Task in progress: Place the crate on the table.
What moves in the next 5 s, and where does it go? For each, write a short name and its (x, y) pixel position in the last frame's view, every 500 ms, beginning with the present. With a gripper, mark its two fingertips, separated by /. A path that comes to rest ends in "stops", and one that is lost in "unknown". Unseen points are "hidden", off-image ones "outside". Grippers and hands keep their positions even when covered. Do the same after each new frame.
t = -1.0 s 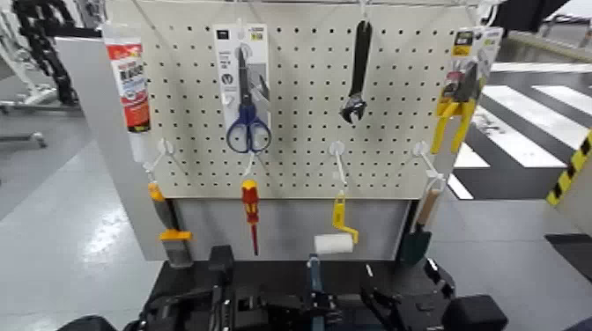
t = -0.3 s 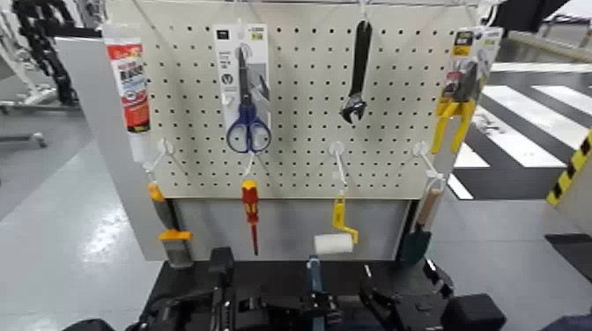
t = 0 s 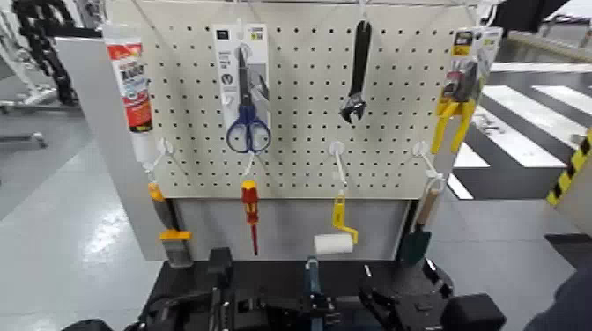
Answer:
dark blue crate with handle: (316, 325) (303, 325) (292, 323) (291, 317) (289, 312) (289, 309) (292, 311) (291, 315) stops
robot's left gripper: (333, 310)/(332, 306) (318, 309)/(319, 305) (307, 303)/(307, 299) (301, 293)/(301, 290) (303, 280)/(303, 277) (304, 275)/(305, 272) (306, 279)/(307, 276) (305, 282)/(305, 279) (304, 284)/(304, 280) (296, 293)/(297, 267) (284, 301)/(287, 264)

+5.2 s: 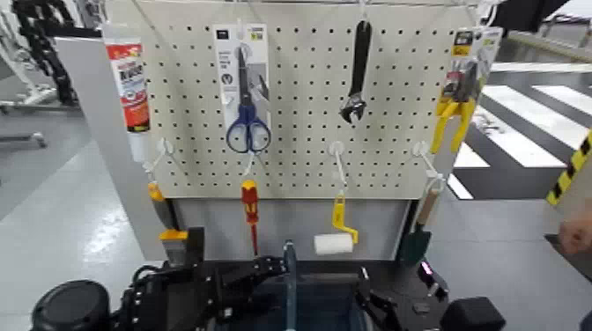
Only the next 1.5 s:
robot's left gripper: (276, 301)/(284, 266) (234, 280)/(261, 259) (192, 258)/(234, 250) (164, 262)/(218, 262)

